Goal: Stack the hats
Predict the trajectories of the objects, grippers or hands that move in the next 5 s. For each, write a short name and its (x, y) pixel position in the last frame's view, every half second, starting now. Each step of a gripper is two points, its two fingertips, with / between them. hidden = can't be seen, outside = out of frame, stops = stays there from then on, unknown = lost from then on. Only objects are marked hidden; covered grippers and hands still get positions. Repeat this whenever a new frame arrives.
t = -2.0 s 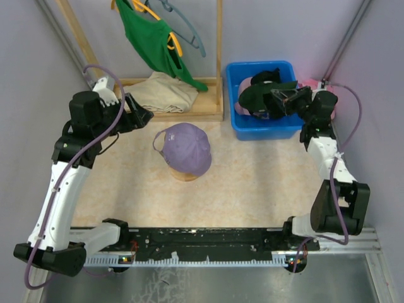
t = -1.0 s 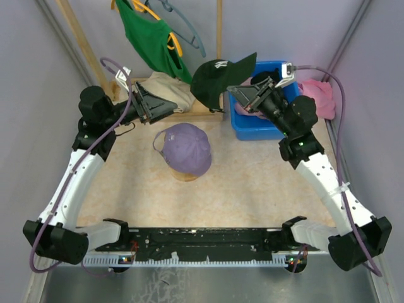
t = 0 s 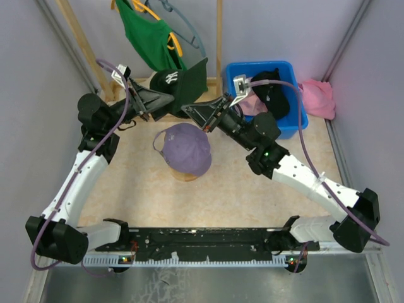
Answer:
dark green baseball cap: (177, 89) (173, 100) (173, 105) (175, 111) (175, 117) (180, 111) (188, 102) (189, 106) (189, 111) (189, 115) (184, 122)
robot's left gripper: (176, 104)/(173, 96) (176, 101)/(176, 101) (171, 100)/(171, 100) (169, 111)/(169, 111) (169, 119)/(169, 119) (170, 123)/(170, 123) (141, 102)/(154, 104) (137, 134)/(148, 129) (149, 139)/(158, 136) (154, 143)/(159, 141) (163, 147)/(163, 147)
robot's right gripper: (182, 105)/(183, 105) (184, 124)/(188, 121) (215, 121)/(221, 120) (213, 115)/(210, 123) (207, 111)/(204, 118) (198, 116)/(198, 117) (216, 109)/(216, 109) (221, 112)/(221, 112) (221, 116)/(221, 117) (221, 118)/(221, 118) (212, 123)/(212, 124)

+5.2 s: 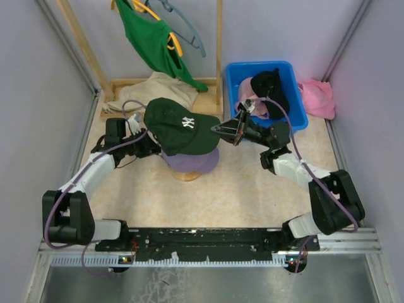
dark green baseball cap: (180, 128) (182, 134) (185, 140) (187, 146) (190, 148) (194, 150) (194, 150) (194, 150) (194, 150) (193, 148) (191, 147)
robot's left gripper: (162, 150)/(163, 150) (157, 151)/(158, 151) (159, 150)/(159, 150) (159, 151)/(159, 151) (160, 153)/(160, 153) (159, 150)/(159, 150) (153, 144)/(157, 141) (154, 145)/(159, 142) (160, 149)/(166, 146) (162, 153)/(162, 153) (162, 155)/(162, 155)
robot's right gripper: (210, 129)/(210, 129) (214, 141)/(213, 142) (217, 146)/(217, 146) (216, 149)/(216, 150) (219, 153)/(219, 154) (227, 152)/(227, 153) (222, 153)/(222, 154) (222, 153)/(222, 153) (222, 153)/(222, 153) (221, 150)/(224, 156) (220, 147)/(224, 156)

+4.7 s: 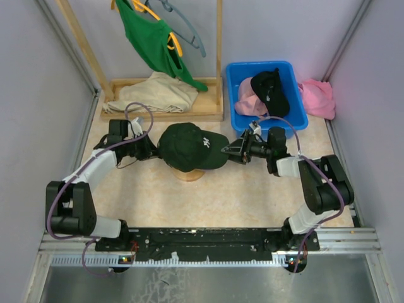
robot's left gripper: (162, 154)/(162, 154) (162, 155)/(162, 155) (163, 156)/(163, 156) (163, 155)/(163, 155) (161, 156)/(165, 153) (156, 148)/(164, 144) (153, 147)/(162, 143) (148, 136)/(158, 132) (139, 139)/(150, 133) (133, 138)/(144, 132) (132, 138)/(144, 132)
robot's right gripper: (221, 150)/(224, 156) (220, 147)/(223, 155) (216, 150)/(216, 154) (226, 153)/(226, 154) (227, 152)/(228, 156) (228, 145)/(232, 155) (235, 144)/(245, 152) (242, 116)/(257, 122) (250, 103)/(266, 108) (245, 104)/(258, 113) (243, 101)/(253, 113)

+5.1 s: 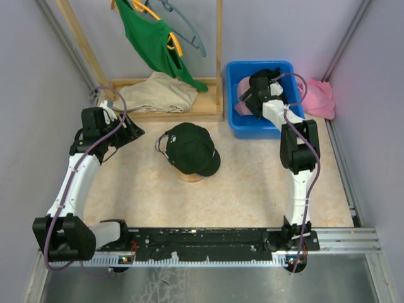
pink baseball cap: (249, 97) (249, 98) (249, 100) (251, 96) (243, 100) (235, 101) (236, 104) (235, 105) (231, 100) (222, 96) (213, 102)
black baseball cap: (269, 92) (268, 96) (268, 100) (261, 104) (253, 104) stops
robot's left gripper: (132, 138)/(143, 132) (132, 138)/(143, 132) (129, 125)/(140, 121) (139, 115)/(149, 118) (177, 105)/(184, 112) (209, 100)/(219, 111) (218, 94)/(231, 106) (229, 91)/(239, 99) (242, 93)/(242, 93) (217, 73)/(217, 73) (205, 77)/(205, 77)
robot's right gripper: (243, 101)/(253, 112) (249, 103)/(249, 103) (248, 80)/(248, 81) (253, 73)/(253, 73) (239, 74)/(239, 75) (230, 77)/(230, 77) (229, 79)/(230, 79) (226, 88)/(226, 88) (233, 82)/(237, 86) (255, 96)/(256, 101) (254, 110)/(247, 117)

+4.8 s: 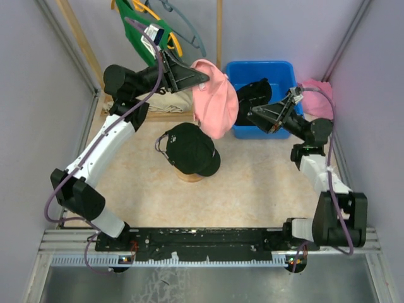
pink baseball cap: (215, 99) (211, 108) (211, 108) (212, 109) (209, 115) (208, 120) (209, 118) (208, 109) (208, 106) (207, 105) (205, 109)
robot's left gripper: (209, 76)/(209, 76) (205, 81)/(205, 81) (205, 81)/(205, 81) (208, 82)/(208, 82) (205, 86)/(205, 86) (200, 94)/(200, 94) (195, 96)/(194, 96) (159, 109)/(157, 107) (152, 135)/(158, 131) (150, 144)/(159, 140) (154, 145)/(161, 142)
robot's right gripper: (252, 108)/(248, 115) (243, 114)/(234, 121) (229, 113)/(220, 121) (230, 113)/(219, 121) (231, 125)/(227, 126) (235, 126)/(233, 127) (235, 127)/(235, 127) (242, 109)/(241, 109) (238, 103)/(238, 103) (238, 104)/(238, 104) (235, 106)/(235, 106)

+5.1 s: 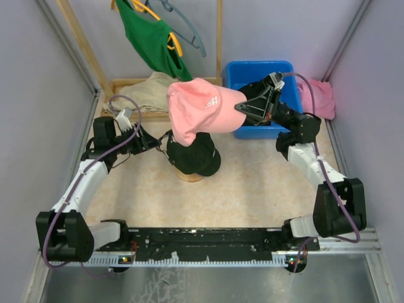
pink baseball cap: (205, 110) (194, 122) (181, 131) (180, 136) (187, 138) (193, 142) (199, 146) (199, 148) (199, 149) stops
robot's left gripper: (155, 145)/(161, 143) (160, 154)/(163, 153) (160, 154)/(163, 152) (162, 154)/(164, 153) (163, 153)/(164, 152) (164, 154)/(165, 154) (165, 155)/(165, 155) stops
robot's right gripper: (234, 106)/(233, 107) (220, 115)/(220, 116) (205, 124)/(205, 125) (201, 126)/(201, 127) (215, 136)/(215, 136) (223, 144)/(223, 144) (229, 150)/(229, 151) (229, 154)/(229, 154) (229, 157)/(229, 157) stops

